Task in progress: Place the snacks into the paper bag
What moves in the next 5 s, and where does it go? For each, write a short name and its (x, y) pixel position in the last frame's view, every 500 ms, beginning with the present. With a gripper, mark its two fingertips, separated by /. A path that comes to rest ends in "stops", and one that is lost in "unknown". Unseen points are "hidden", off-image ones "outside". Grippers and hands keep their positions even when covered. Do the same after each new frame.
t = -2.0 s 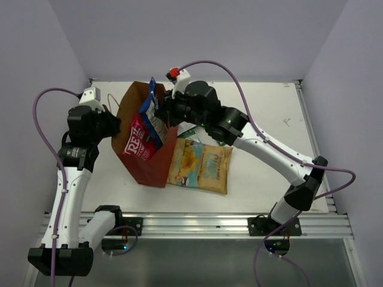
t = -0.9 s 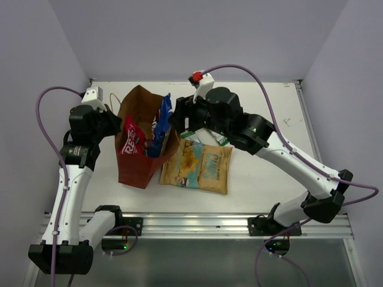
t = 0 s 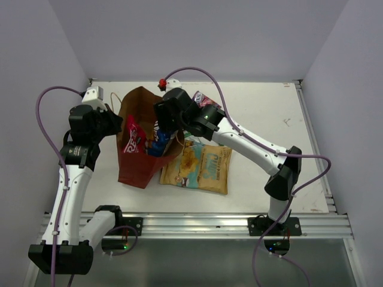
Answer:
robot's right gripper: (159, 124)/(173, 119) (169, 125)/(183, 120) (168, 129)/(178, 125) (163, 133)/(163, 133) (156, 152)/(156, 152) (155, 154)/(162, 150) (180, 136)/(197, 128) (211, 146)/(231, 144) (216, 159)/(232, 162) (213, 166)/(227, 170) (206, 161)/(219, 164)

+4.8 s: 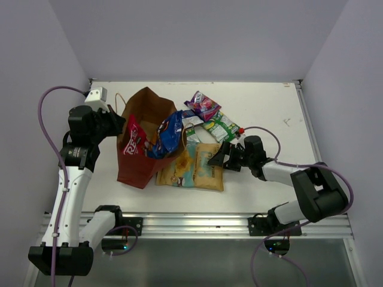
tan kettle chips bag: (191, 166) (190, 165) (187, 165) (194, 166) (211, 150) (222, 123) (220, 95) (210, 78) (187, 91) (175, 117) (165, 131)
robot's left gripper: (124, 119)/(124, 119) (125, 119)/(125, 119) (126, 119)/(126, 119) (126, 119)/(126, 119) (128, 119)/(128, 119) stops
robot's right gripper: (208, 163)/(220, 166) (208, 160)/(222, 163) (202, 162)/(207, 163) (215, 164)/(215, 164) (228, 143)/(228, 143) (236, 119)/(236, 119) (234, 89)/(234, 89) (226, 74)/(226, 74) (207, 79)/(207, 79) (186, 108)/(186, 108) (175, 121)/(175, 121)

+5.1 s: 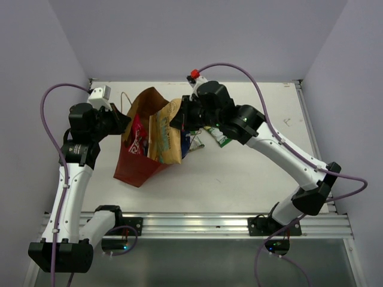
red-brown paper bag: (148, 138) (148, 138) (148, 138) (148, 138) (147, 137) (150, 136) (156, 135) (150, 140) (145, 144) (146, 152) (145, 151)
large blue snack bag: (172, 140) (172, 140) (173, 140) (172, 140) (171, 139) (171, 137) (171, 133) (163, 140) (158, 143) (158, 146) (157, 146)
red snack bag: (138, 139) (137, 140) (135, 140) (135, 141) (135, 140) (137, 140) (143, 143) (137, 147) (132, 150) (131, 155) (130, 155)
tan kettle chips bag: (164, 133) (160, 136) (155, 139) (153, 139) (153, 138) (153, 138) (154, 139) (149, 144) (143, 147) (142, 152) (141, 151)
robot's left gripper: (130, 118)/(130, 118) (130, 118)/(130, 118) (129, 118)/(129, 118) (129, 118)/(129, 118) (129, 118)/(129, 118) (131, 118)/(131, 118) (131, 128)/(131, 128) (126, 134)/(126, 134) (125, 137)/(125, 137) (125, 138)/(125, 138) (116, 132)/(126, 130)
robot's right gripper: (171, 123)/(171, 123) (153, 134)/(153, 134) (162, 125)/(180, 122) (195, 138)/(208, 137) (183, 141)/(191, 141) (182, 135)/(182, 135) (184, 132)/(184, 132) (172, 136)/(172, 136) (168, 142)/(168, 142) (169, 145)/(174, 143) (180, 133)/(197, 125)

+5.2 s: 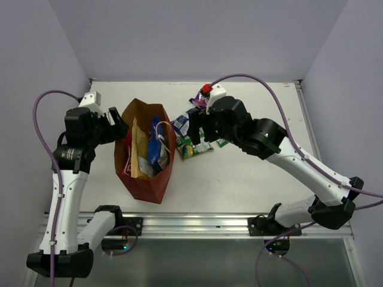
green snack packet: (194, 143) (194, 143) (194, 143) (194, 143) (194, 143) (199, 146) (213, 142) (222, 118) (203, 92) (177, 82) (155, 91)
robot's left gripper: (108, 130)/(128, 126) (91, 115)/(116, 109) (79, 115)/(103, 106) (75, 122)/(99, 112) (75, 123)/(99, 112) (76, 123)/(100, 112) (77, 124)/(101, 113) (78, 125)/(102, 115) (79, 124)/(103, 115) (82, 122)/(106, 114) (84, 121)/(108, 113)
robot's right gripper: (189, 132)/(208, 124) (210, 131)/(230, 130) (205, 138)/(221, 141) (201, 143)/(217, 143) (198, 140)/(210, 139) (206, 145)/(206, 145) (223, 144)/(223, 144) (233, 117)/(233, 117) (222, 89)/(222, 89) (184, 79)/(184, 79) (159, 89)/(159, 89)

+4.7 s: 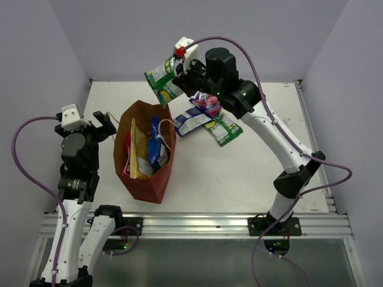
green snack packet: (165, 81) (148, 98) (150, 110) (156, 132) stops
robot's right gripper: (173, 80)/(173, 80) (155, 95)/(155, 95) (158, 104)/(158, 104) (157, 111)/(158, 104) (165, 108)/(176, 88) (225, 100)/(249, 97) (242, 118)/(259, 128) (235, 124)/(247, 135) (230, 127)/(241, 139) (225, 123)/(234, 134) (228, 130)/(228, 130)

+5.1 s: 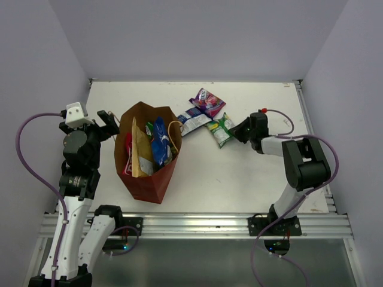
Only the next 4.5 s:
green snack packet: (221, 130) (235, 128) (233, 105) (205, 86) (169, 95) (150, 105) (147, 115) (155, 126) (160, 130) (160, 130)
robot's right gripper: (230, 131)/(230, 132) (242, 125)/(243, 126) (243, 103)/(244, 103) (213, 83)/(215, 83) (176, 90)/(177, 89) (156, 106)/(157, 105) (153, 110)/(155, 107) (152, 114)/(162, 100) (178, 97)/(195, 88) (214, 90)/(230, 92)

